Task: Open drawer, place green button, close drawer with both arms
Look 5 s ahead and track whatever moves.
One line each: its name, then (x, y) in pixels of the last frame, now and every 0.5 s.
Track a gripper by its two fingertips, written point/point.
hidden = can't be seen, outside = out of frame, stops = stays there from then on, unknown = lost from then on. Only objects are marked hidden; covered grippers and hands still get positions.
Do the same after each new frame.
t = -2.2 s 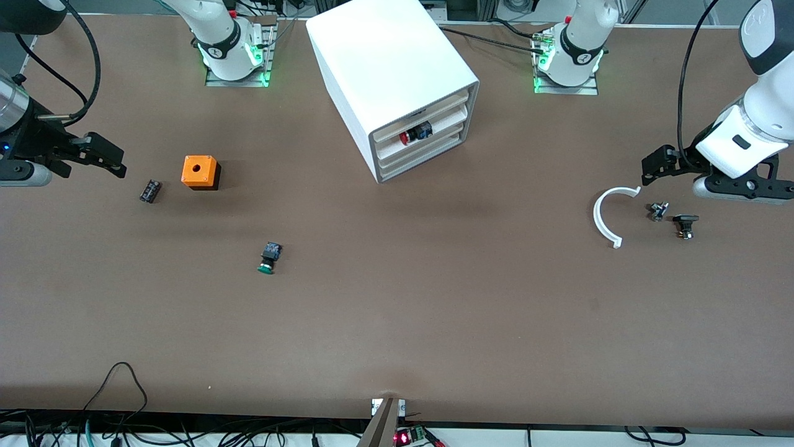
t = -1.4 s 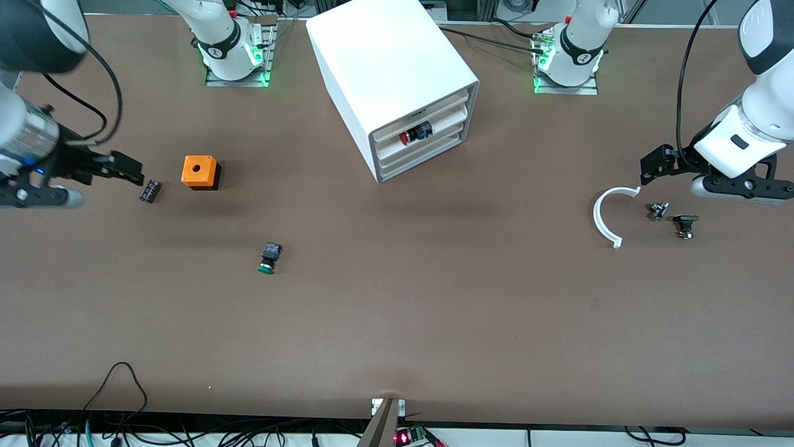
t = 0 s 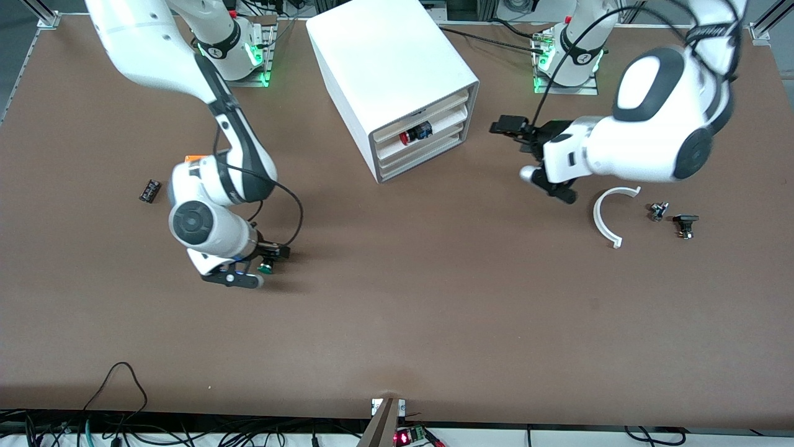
green push button: (269, 258) (269, 258) (269, 258) (271, 256) (272, 253) (274, 251) (285, 253) (302, 247) (332, 241) (374, 225) (418, 199)
white drawer: (411, 134) (411, 134) (411, 134) (411, 134) (411, 134) (411, 134) (411, 134) (417, 141) (428, 156) (434, 167) (436, 171)
robot's left gripper: (492, 128)/(519, 146) (476, 144)/(489, 164) (461, 143)/(466, 164) (451, 142)/(454, 162) (440, 135)/(441, 149) (439, 132)/(440, 142) (437, 132)/(437, 134) (442, 140)/(443, 142) (460, 166)/(461, 169) (466, 184)/(468, 189) (483, 186)/(487, 203)
robot's right gripper: (246, 248)/(279, 254) (251, 251)/(282, 255) (261, 252)/(276, 254) (263, 252)/(277, 255) (268, 243)/(281, 249) (272, 237)/(286, 245) (286, 236)/(300, 246) (302, 231)/(315, 242) (331, 231)/(343, 243) (384, 210)/(395, 223) (426, 188)/(433, 202)

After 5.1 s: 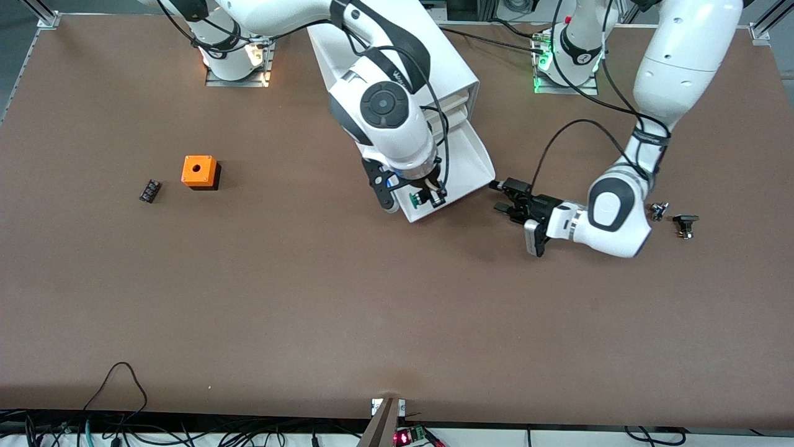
green push button: (424, 195) (439, 190) (441, 193) (442, 195) (442, 195) (442, 195) (442, 195) (442, 195) (434, 185) (424, 168) (420, 160)
white drawer: (437, 171) (437, 171) (437, 171) (437, 171) (437, 171) (437, 171) (437, 171) (437, 171) (430, 162) (421, 148) (417, 142)
robot's left gripper: (488, 185)/(493, 204) (524, 175)/(539, 193) (531, 172)/(563, 182) (551, 186)/(593, 194) (548, 219)/(592, 225) (511, 241)/(549, 236) (468, 236)/(501, 227) (453, 215)/(483, 206) (444, 197)/(474, 188) (433, 181)/(462, 171) (423, 168)/(452, 158)
robot's right gripper: (430, 186)/(437, 200) (446, 181)/(450, 194) (444, 181)/(450, 200) (418, 198)/(433, 228) (345, 222)/(373, 246) (264, 237)/(300, 248) (176, 232)/(215, 236) (132, 202)/(176, 205) (112, 168)/(158, 171) (104, 166)/(151, 168) (86, 166)/(132, 170)

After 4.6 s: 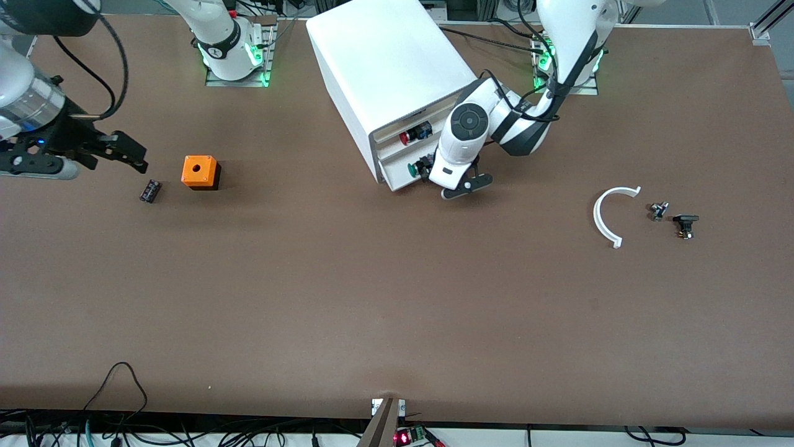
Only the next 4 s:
green push button: (422, 165) (420, 159) (417, 153) stops
robot's left gripper: (430, 178)/(459, 168) (421, 165)/(450, 155) (417, 158)/(447, 149) (424, 169)/(454, 160) (450, 180)/(485, 171) (507, 191)/(549, 191) (577, 201)/(623, 211) (622, 185)/(671, 191) (629, 172)/(676, 179)
robot's right gripper: (96, 166)/(143, 169) (84, 166)/(130, 170) (67, 164)/(115, 169) (66, 167)/(115, 171) (68, 168)/(119, 173) stops

